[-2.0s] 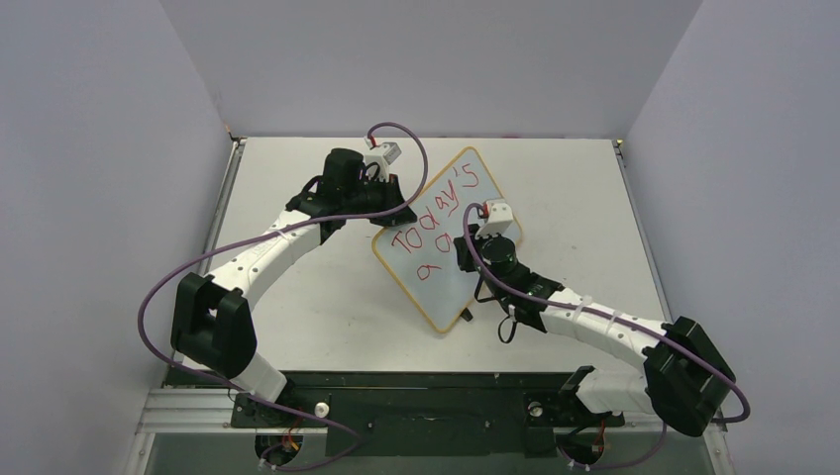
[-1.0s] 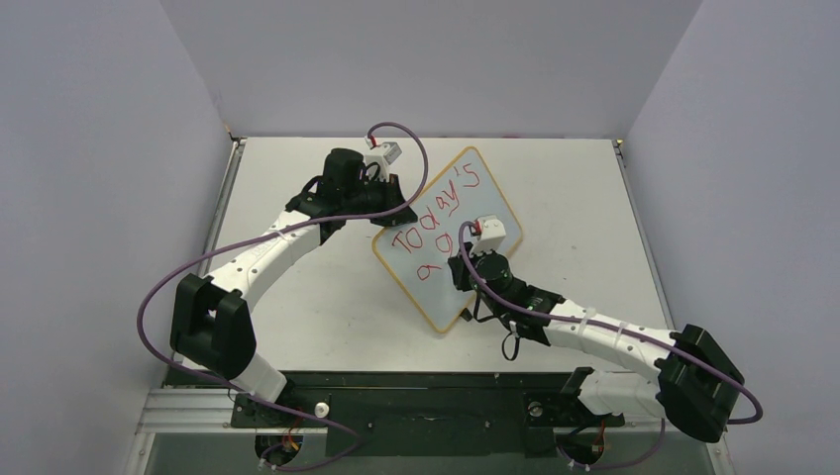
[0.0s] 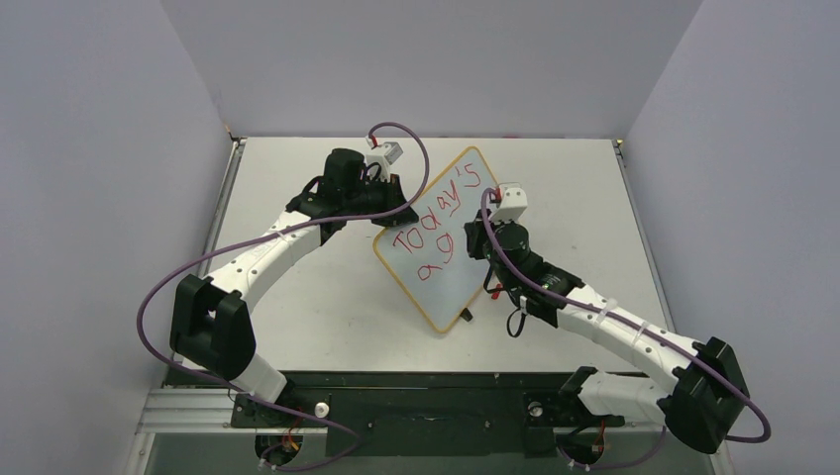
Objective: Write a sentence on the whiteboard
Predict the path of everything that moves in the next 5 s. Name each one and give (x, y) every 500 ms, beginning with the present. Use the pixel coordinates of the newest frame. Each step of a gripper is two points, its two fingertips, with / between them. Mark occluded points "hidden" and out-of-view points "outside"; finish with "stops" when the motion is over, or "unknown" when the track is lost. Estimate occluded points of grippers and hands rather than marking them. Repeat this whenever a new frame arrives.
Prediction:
marker pen: (474, 234) (468, 233) (464, 233) (469, 243) (467, 242) (461, 228) (457, 227) (459, 227) (469, 224) (478, 217) (471, 214)
robot's right gripper: (467, 225)/(471, 225) (459, 230)/(463, 230) (456, 225)/(461, 224) (458, 230)/(462, 229) (467, 249)/(471, 248) (454, 219)/(459, 219) (450, 221)/(454, 220) (453, 221)/(457, 220) (462, 217)/(467, 216) (473, 209)/(477, 209) (464, 207)/(469, 206)

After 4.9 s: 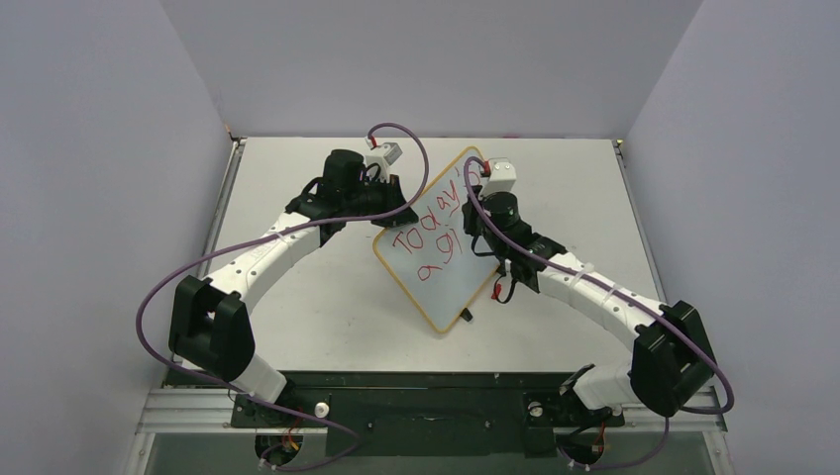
marker pen: (471, 214) (467, 214) (472, 224) (475, 233) (477, 240) (474, 243) (470, 237) (467, 230) (466, 228) (474, 219) (475, 215)
robot's right gripper: (465, 207)/(470, 206) (460, 208)/(464, 208) (463, 219)/(467, 218) (469, 230)/(473, 229) (472, 236)/(476, 235) (465, 240)/(469, 239) (464, 237)/(469, 237) (460, 220)/(465, 219) (460, 223)/(464, 222) (468, 212)/(472, 212) (471, 207)/(475, 207)

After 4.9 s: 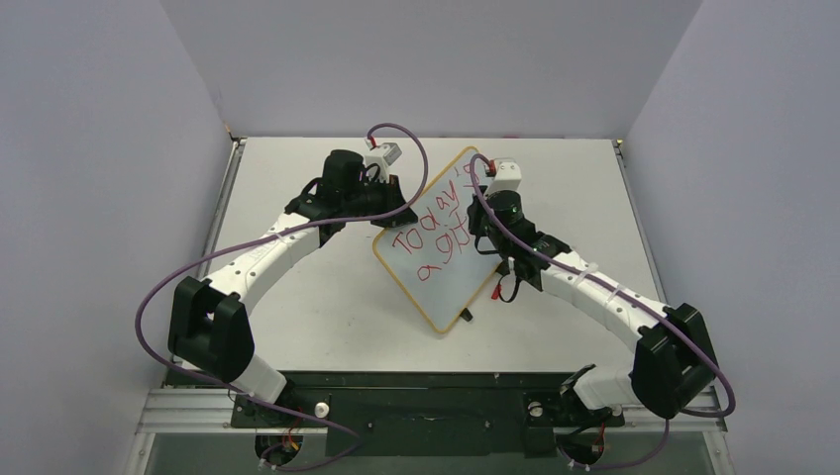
robot's right gripper: (470, 209)/(474, 209) (478, 203)/(482, 203) (474, 208)/(479, 207) (478, 206)/(482, 206) (482, 200)/(486, 200) (482, 197)/(486, 197) (477, 199)/(481, 199) (476, 200)/(480, 200) (480, 214)/(484, 214) (483, 219)/(487, 219) (484, 210)/(488, 211)

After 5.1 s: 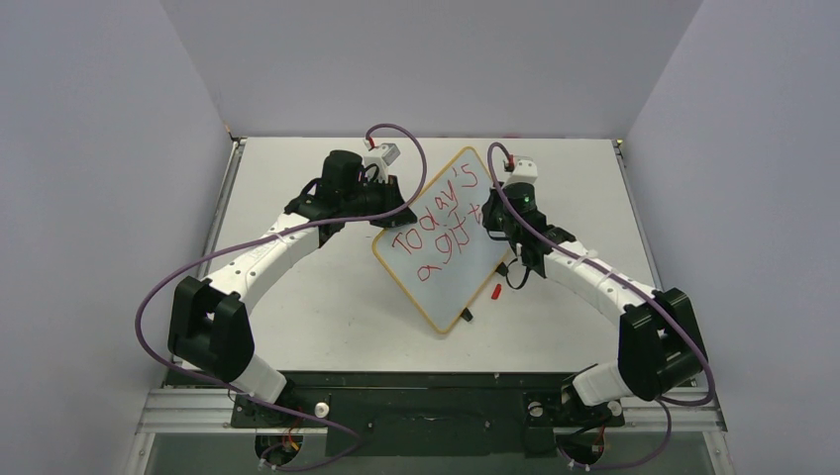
marker pen: (490, 213) (495, 209) (472, 215) (470, 212) (478, 209) (489, 205) (500, 213) (504, 230) stops
robot's right gripper: (484, 208)/(488, 208) (488, 205)/(493, 205) (464, 209)/(468, 209) (463, 207)/(467, 207) (464, 203)/(468, 203) (473, 202)/(477, 202) (498, 212)/(503, 212) (500, 223)/(504, 224) (500, 221)/(504, 222) stops

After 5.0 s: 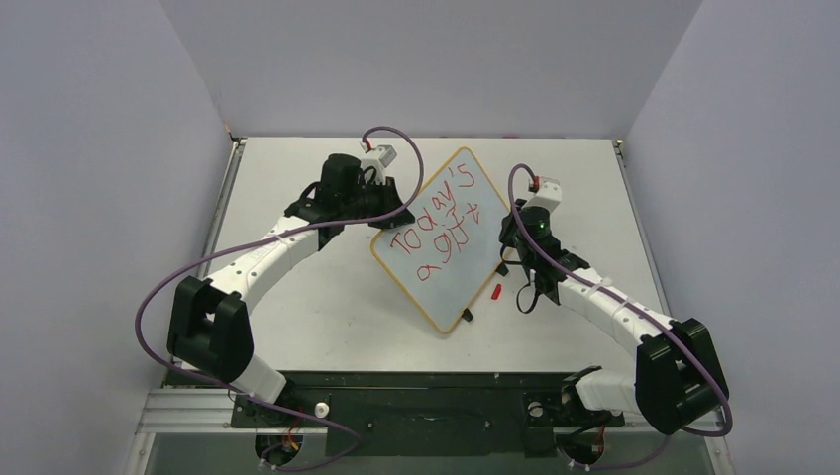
marker pen: (509, 227) (510, 227) (510, 228) (511, 228) (513, 226) (519, 223) (526, 225) (530, 228) hidden hidden hidden
robot's left gripper: (409, 218)/(412, 218) (401, 221)/(406, 222) (389, 221)/(398, 223) (376, 219)/(391, 223) (377, 221)/(394, 226) (379, 218)/(396, 225) (389, 231)/(407, 240) (424, 256)/(438, 266) (471, 292)/(483, 301) (493, 289)/(504, 297) (492, 288)/(503, 296)
robot's right gripper: (506, 220)/(510, 221) (507, 219)/(511, 220) (507, 221)/(512, 222) (507, 221)/(511, 222) (508, 220)/(512, 221) (513, 213)/(518, 214) (520, 216)/(524, 217) (534, 211)/(538, 213) (552, 214)/(557, 216) (568, 216)/(572, 218) (575, 216)/(579, 218)

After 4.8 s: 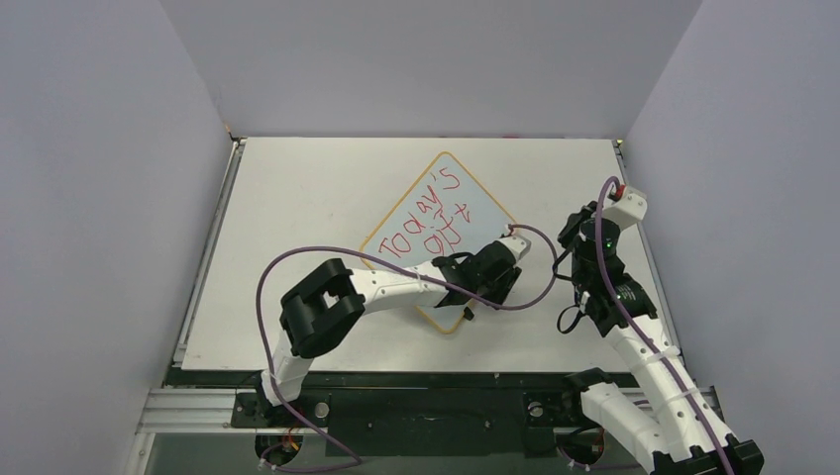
red marker cap: hidden hidden hidden hidden (512, 287) (487, 266) (452, 249) (439, 258) (438, 265) stops
marker pen: hidden hidden hidden hidden hidden hidden (528, 206) (511, 212) (489, 230) (481, 244) (476, 251)
robot's left gripper: (494, 289)/(505, 296) (491, 288)/(501, 295) (493, 290)/(500, 295) (503, 298)/(505, 299) (509, 293)/(511, 295) (487, 272)/(489, 274) (440, 246)/(442, 248) (435, 258)/(437, 260) (436, 265)/(438, 267) stops
robot's right gripper: (574, 216)/(578, 218) (575, 216)/(579, 218) (573, 218)/(577, 220) (573, 218)/(577, 221) (586, 213)/(590, 215) (577, 201)/(582, 203) (534, 197)/(538, 198) (496, 204)/(499, 204) (468, 226)/(471, 225) (464, 244)/(467, 242) (458, 253)/(461, 251)

